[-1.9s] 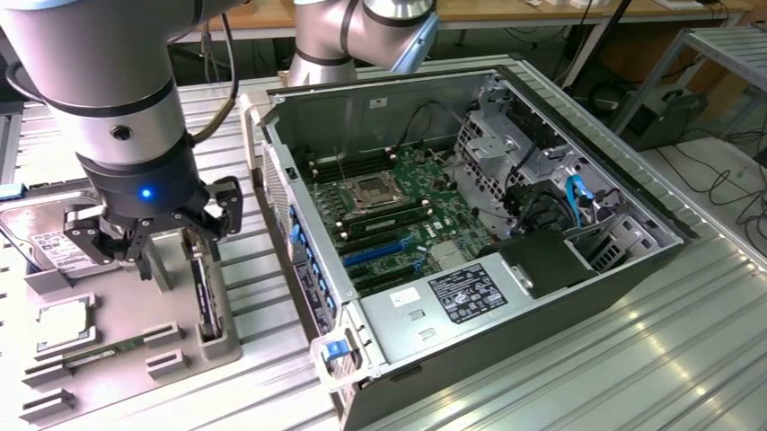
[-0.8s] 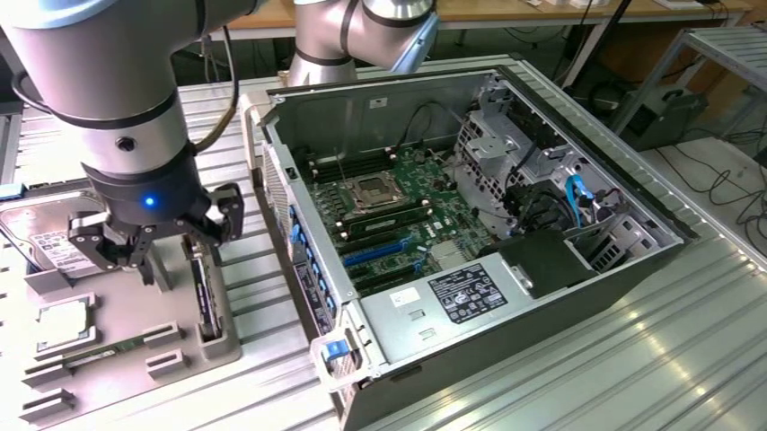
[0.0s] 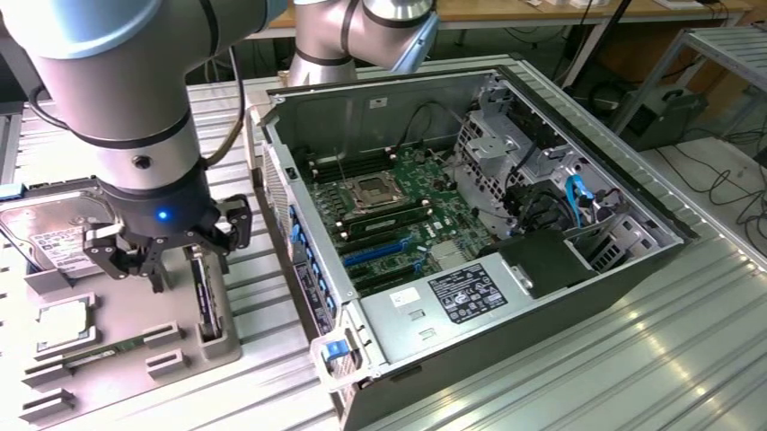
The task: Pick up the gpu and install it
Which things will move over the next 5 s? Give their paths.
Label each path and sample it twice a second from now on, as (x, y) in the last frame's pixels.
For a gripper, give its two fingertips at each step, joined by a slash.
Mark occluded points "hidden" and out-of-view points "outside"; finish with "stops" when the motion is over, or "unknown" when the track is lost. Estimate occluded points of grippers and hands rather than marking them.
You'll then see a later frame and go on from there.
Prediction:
gripper: (222, 270)/(163, 286) (224, 273)/(166, 289) (225, 276)/(167, 292) (225, 277)/(168, 292) (225, 276)/(169, 292) (225, 276)/(169, 292) (222, 279)/(174, 292) (218, 283)/(181, 293) (219, 284)/(182, 295) stops

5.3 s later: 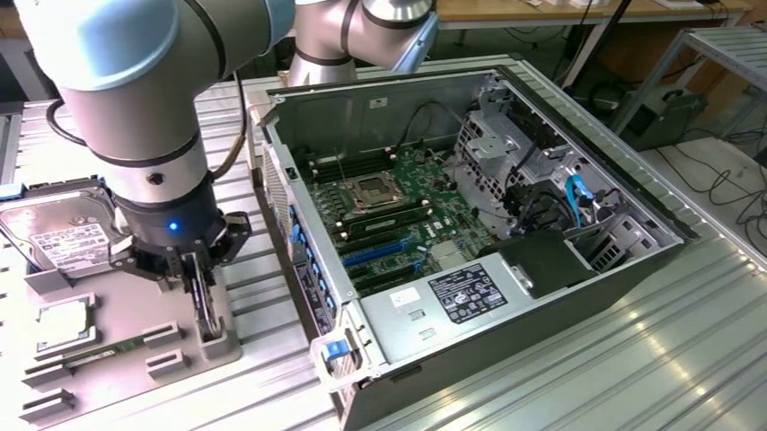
graphics card: (201, 287) (191, 268) (179, 242) (176, 236) (174, 230) (172, 224) (169, 218) (166, 211) (164, 205) (161, 198) (158, 191)
gripper: (208, 283)/(192, 288) (201, 265)/(184, 269) (191, 236)/(172, 240) (187, 225)/(167, 229) (185, 219)/(165, 224) (184, 214)/(163, 218) (182, 209)/(161, 213) (180, 204)/(159, 208) (178, 197)/(156, 201) (174, 188)/(152, 192) (172, 180)/(149, 185)

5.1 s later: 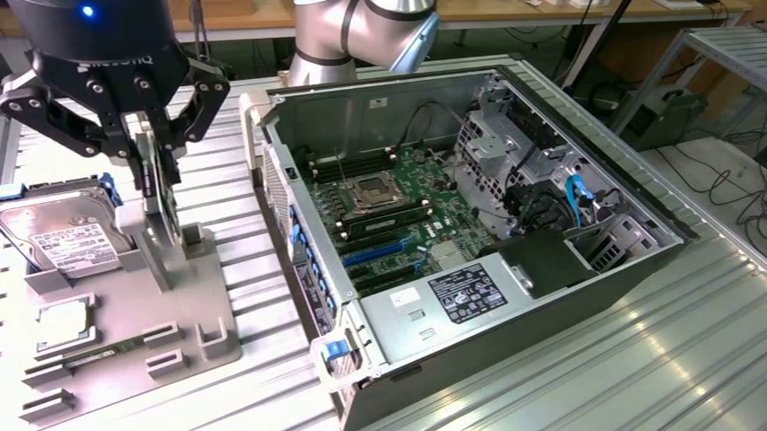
graphics card: (157, 189) (154, 182) (152, 175) (150, 169) (148, 164) (145, 158) (147, 156) (151, 154) (159, 153) (165, 152) (170, 151)
gripper: (171, 179)/(148, 183) (169, 170)/(145, 174) (166, 164)/(142, 168) (164, 157)/(140, 161) (162, 150)/(137, 154) (160, 145)/(135, 148) (160, 144)/(135, 148) (166, 144)/(141, 147) (174, 142)/(149, 146) (179, 141)/(155, 145) (183, 141)/(159, 145)

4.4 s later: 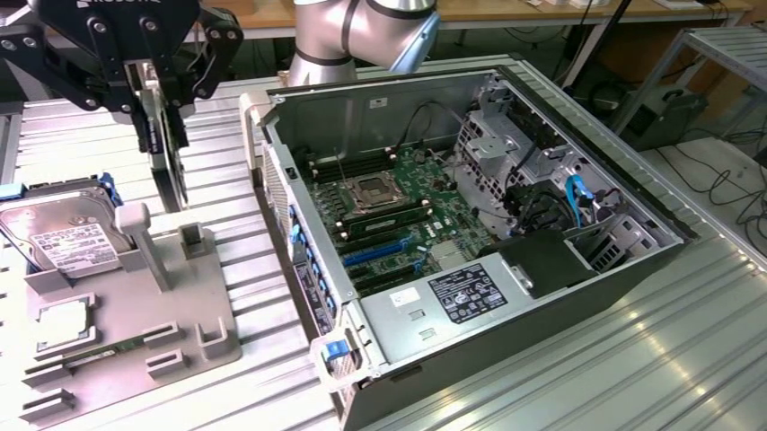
graphics card: (164, 152) (169, 151) (173, 150) (177, 149) (181, 148) (185, 148) (189, 147) (193, 146) (197, 146) (203, 145) (209, 143)
gripper: (178, 142)/(154, 145) (182, 141)/(158, 145) (186, 140)/(162, 144) (190, 140)/(165, 143) (193, 139)/(169, 143) (196, 139)/(172, 142) (200, 138)/(176, 142) (203, 138)/(179, 141) (206, 137)/(182, 141) (212, 136)/(189, 140) (217, 135)/(194, 139)

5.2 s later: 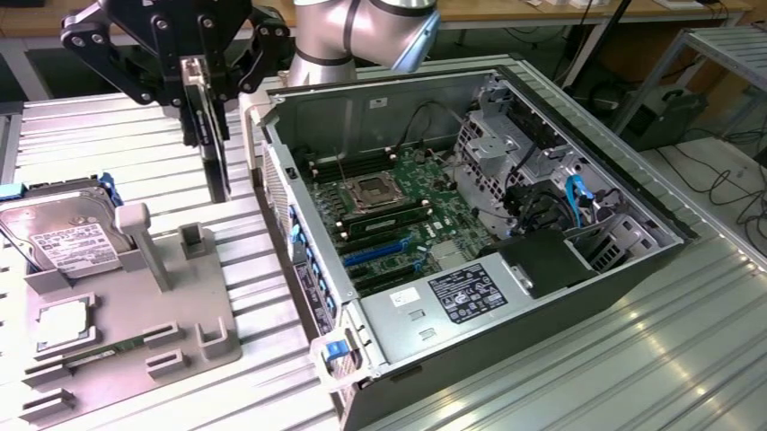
graphics card: (211, 142) (220, 141) (228, 140) (236, 138) (243, 137) (249, 136) (255, 135) (261, 135) (266, 134) (272, 133) (275, 132)
gripper: (220, 135)/(197, 138) (229, 133)/(206, 137) (236, 132)/(214, 136) (241, 131)/(219, 135) (247, 131)/(225, 134) (253, 130)/(232, 133) (262, 128)/(240, 131) (268, 127)/(247, 130) (272, 127)/(251, 130) (276, 126)/(255, 129) (278, 126)/(258, 129)

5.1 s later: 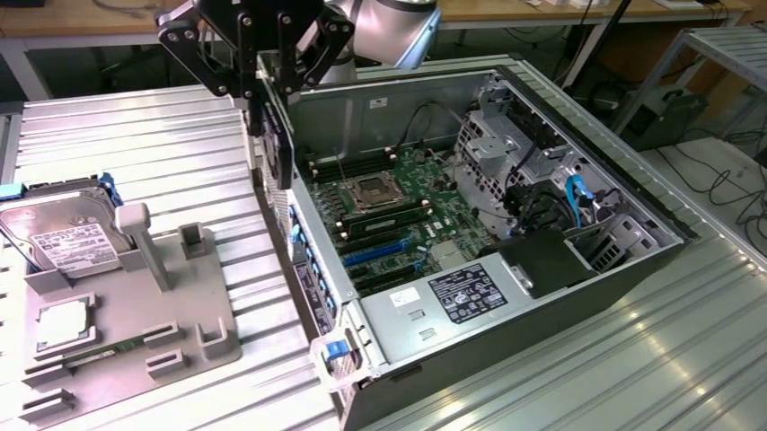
graphics card: (276, 132) (277, 132) (280, 131) (283, 131) (286, 130) (290, 130) (294, 129) (298, 129) (303, 128) (308, 127) (310, 127)
gripper: (278, 126)/(258, 129) (280, 126)/(259, 129) (282, 125)/(261, 128) (284, 125)/(264, 128) (287, 124)/(267, 128) (291, 124)/(271, 127) (294, 123)/(274, 127) (298, 123)/(278, 126) (302, 122)/(283, 125) (307, 121)/(287, 124) (312, 121)/(292, 124)

